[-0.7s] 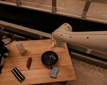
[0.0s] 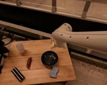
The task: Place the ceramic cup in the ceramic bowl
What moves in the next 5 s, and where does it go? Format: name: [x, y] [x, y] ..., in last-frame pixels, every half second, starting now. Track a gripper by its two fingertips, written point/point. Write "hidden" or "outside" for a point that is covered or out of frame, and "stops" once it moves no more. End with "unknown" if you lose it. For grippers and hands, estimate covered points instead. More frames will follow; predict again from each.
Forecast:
robot's right gripper: [52, 48]/[65, 48] [52, 48]/[65, 48] [52, 48]/[65, 48] [51, 47]/[64, 46] [49, 46]/[62, 45] [46, 45]/[59, 43] [42, 44]/[55, 42] [41, 44]/[53, 41] [41, 43]/[53, 40] [39, 43]/[51, 39] [38, 42]/[49, 38]

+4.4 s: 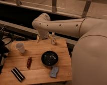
robot's right gripper: [39, 43]/[50, 39] [38, 42]/[50, 38] [39, 42]/[50, 38] [37, 42]/[49, 37] [37, 41]/[48, 36] [29, 36]/[39, 33] [22, 35]/[33, 32] [21, 38]/[31, 34] [19, 40]/[30, 36] [19, 41]/[29, 36] [18, 42]/[29, 37]

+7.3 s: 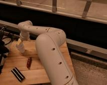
translucent white cup: [20, 48] [20, 48] [20, 48] [20, 48] [20, 48] [20, 48] [20, 48] [19, 47] [21, 47] [22, 46] [24, 46]
robot's right gripper: [19, 46]/[29, 42] [19, 47]/[29, 42] [18, 46]/[28, 42] [19, 46]/[28, 42] [22, 47]/[26, 45] [23, 45]/[24, 45] [22, 44]/[23, 43] [22, 44]/[22, 43] [21, 42]/[22, 42] [22, 41]/[22, 41] [24, 41]/[25, 40]

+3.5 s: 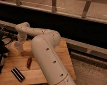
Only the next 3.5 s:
translucent white cup: [19, 47] [21, 47] [22, 46] [24, 46] [25, 46] [27, 46] [30, 49] [33, 46]
robot's right gripper: [22, 44]/[22, 43] [21, 42]/[22, 42] [22, 41]/[22, 41] [24, 41]/[25, 40] [28, 42]/[29, 41] [31, 43]/[31, 43] [34, 46]/[35, 46] [37, 44]/[37, 43]

